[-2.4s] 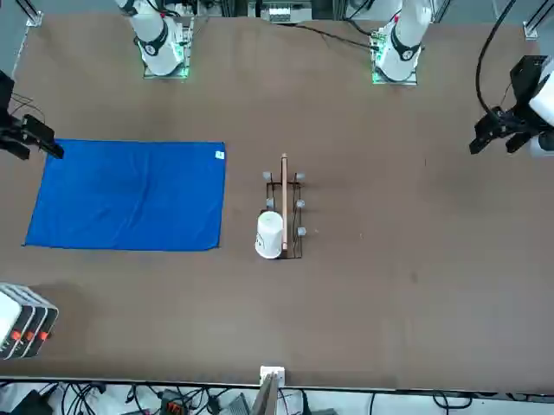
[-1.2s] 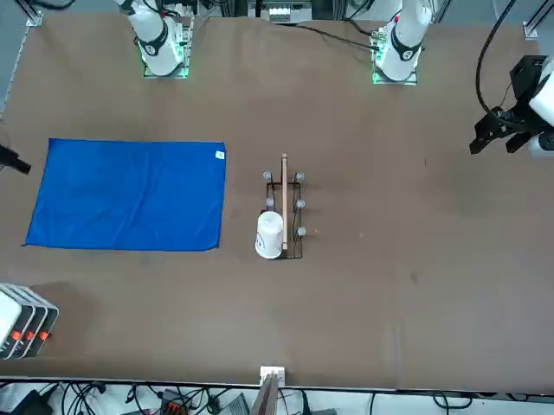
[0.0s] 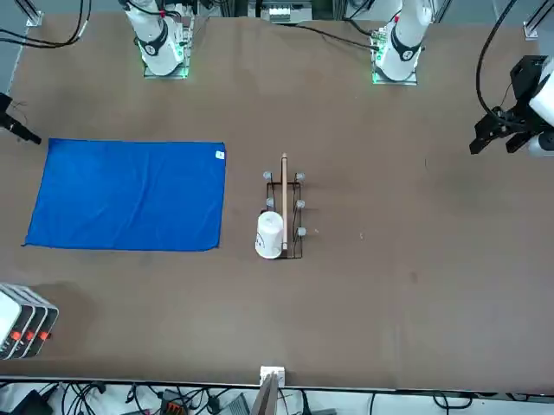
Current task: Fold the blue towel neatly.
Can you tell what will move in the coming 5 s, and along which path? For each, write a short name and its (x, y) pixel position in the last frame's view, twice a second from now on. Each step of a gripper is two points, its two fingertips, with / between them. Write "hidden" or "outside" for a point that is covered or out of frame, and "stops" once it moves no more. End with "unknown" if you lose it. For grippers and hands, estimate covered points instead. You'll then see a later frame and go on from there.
left gripper: (39, 144)/(42, 140) (48, 145)/(49, 141) (51, 144)/(53, 139) (53, 147)/(55, 142) (55, 149)/(58, 144) (58, 150)/(61, 144) (59, 150)/(61, 146) (58, 149)/(60, 146) (56, 147)/(58, 145) (55, 148)/(56, 146) (52, 152)/(54, 150)

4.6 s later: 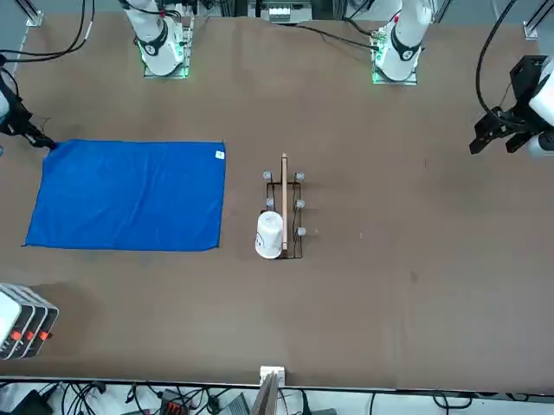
blue towel: (130, 195) (130, 196) (131, 196) (136, 197) (146, 198) (153, 199) (161, 198) (167, 197) (171, 196) stops
left gripper: (55, 149)/(56, 146) (51, 153)/(53, 151) (55, 161)/(56, 158) (74, 167)/(75, 164) (104, 168)/(104, 166) (130, 157)/(131, 155) (160, 146)/(161, 144) (184, 138)/(186, 135) (203, 133)/(205, 131) (216, 131)/(217, 129) (224, 132)/(226, 130)

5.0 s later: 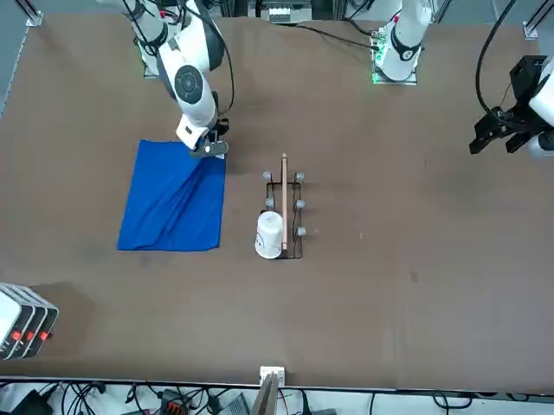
left gripper: (224, 132)/(226, 130) (230, 132)/(232, 130) (233, 133)/(235, 131) (233, 136)/(235, 135) (226, 148)/(231, 145) (209, 175)/(215, 171) (193, 202)/(199, 197) (183, 219)/(190, 214) (181, 227)/(189, 222) stops

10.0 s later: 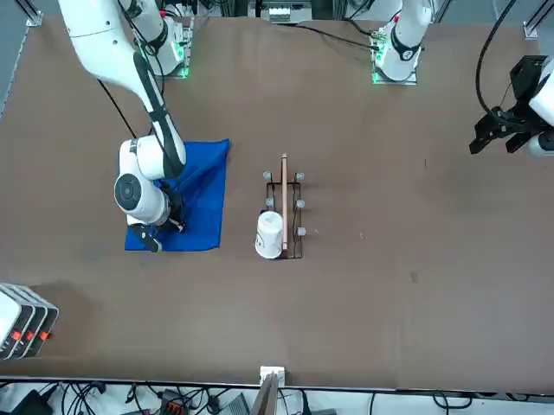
left gripper: (177, 228)/(180, 227) (177, 228)/(180, 227) (178, 229)/(180, 227) (180, 232)/(182, 230) (184, 236)/(187, 234) (194, 237)/(197, 236) (207, 237)/(209, 235) (208, 241)/(211, 239) (212, 242)/(215, 240) (218, 244)/(221, 242) (220, 246)/(222, 244)

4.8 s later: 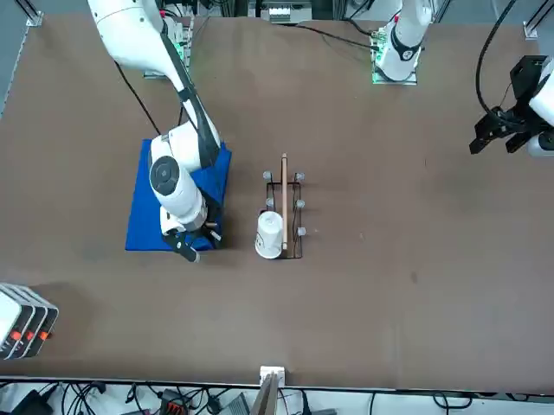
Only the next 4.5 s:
left gripper: (219, 245)/(222, 243) (221, 247)/(223, 246) (223, 252)/(226, 250) (226, 252)/(234, 248) (191, 252)/(197, 245) (138, 239)/(141, 229) (93, 219)/(96, 211) (66, 196)/(70, 188) (63, 163)/(67, 157) (67, 144)/(70, 137)

